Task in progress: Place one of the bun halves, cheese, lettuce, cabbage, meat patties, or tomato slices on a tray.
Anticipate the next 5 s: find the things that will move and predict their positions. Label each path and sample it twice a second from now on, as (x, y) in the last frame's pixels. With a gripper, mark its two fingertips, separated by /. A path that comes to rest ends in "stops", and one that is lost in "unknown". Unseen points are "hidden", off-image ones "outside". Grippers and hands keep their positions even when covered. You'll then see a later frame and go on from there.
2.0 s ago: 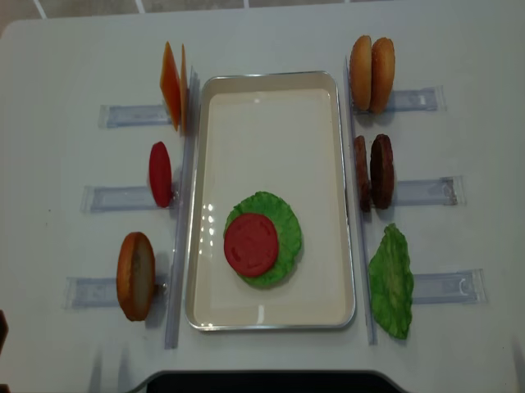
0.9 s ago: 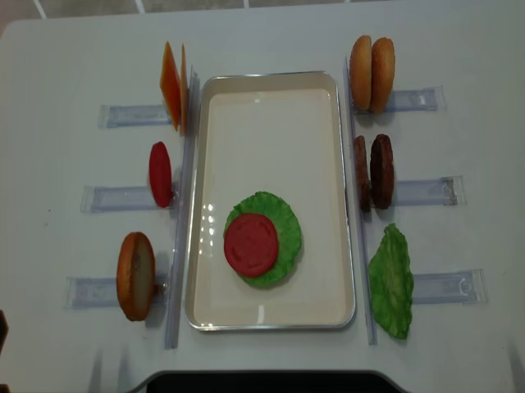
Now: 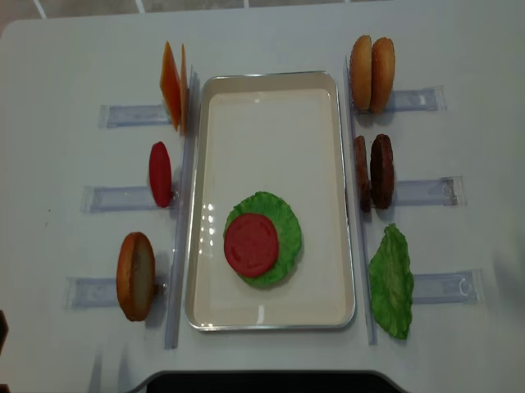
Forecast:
brown meat patty: (362, 173) (362, 173) (362, 173) (362, 173) (362, 173) (362, 173) (362, 173) (362, 173) (363, 173) (367, 175) (364, 194)
right gripper: outside (511, 179)/(523, 174) (440, 177)/(493, 172) (358, 168)/(415, 160) (336, 164)/(393, 155) (332, 168)/(387, 159) (338, 167)/(393, 157) (334, 185)/(382, 174) (344, 182)/(376, 174) (360, 176)/(371, 174) (358, 194)/(371, 193)

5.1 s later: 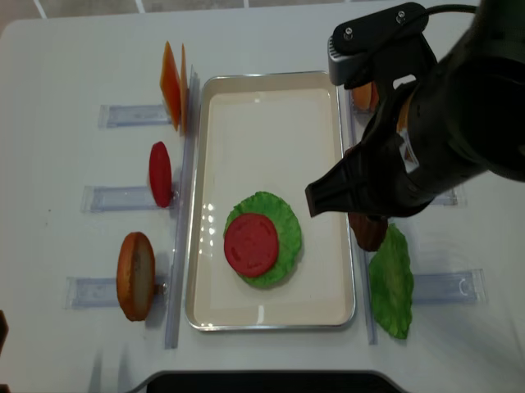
brown meat patty: (363, 199) (328, 215) (274, 230) (271, 231) (262, 237) (256, 231) (251, 226) (250, 226) (249, 226) (249, 228) (249, 236)
right gripper: (358, 199)/(371, 197) (327, 212)/(337, 214) (281, 225)/(286, 232) (279, 225)/(284, 232) (267, 229)/(272, 237) (261, 223)/(266, 231) (255, 218)/(260, 226) (255, 218)/(259, 227) (254, 219)/(259, 227) (253, 220)/(258, 229) (253, 228)/(258, 236)

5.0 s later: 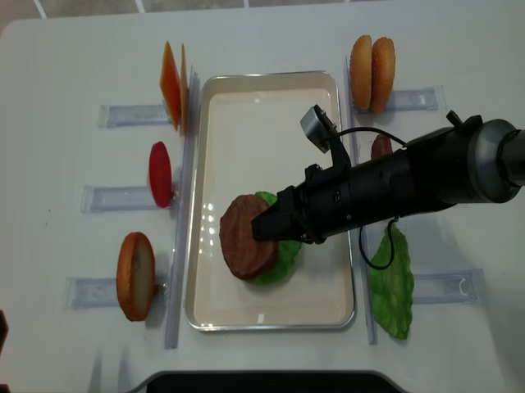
brown meat patty: (249, 237) (251, 231) (253, 227) (256, 227) (258, 228) stops
right gripper: (253, 228)/(258, 237) (255, 224)/(260, 232) (258, 220)/(263, 228) (256, 219)/(267, 230) (254, 213)/(273, 230) (260, 203)/(280, 220) (265, 197)/(285, 213) outside outside outside outside

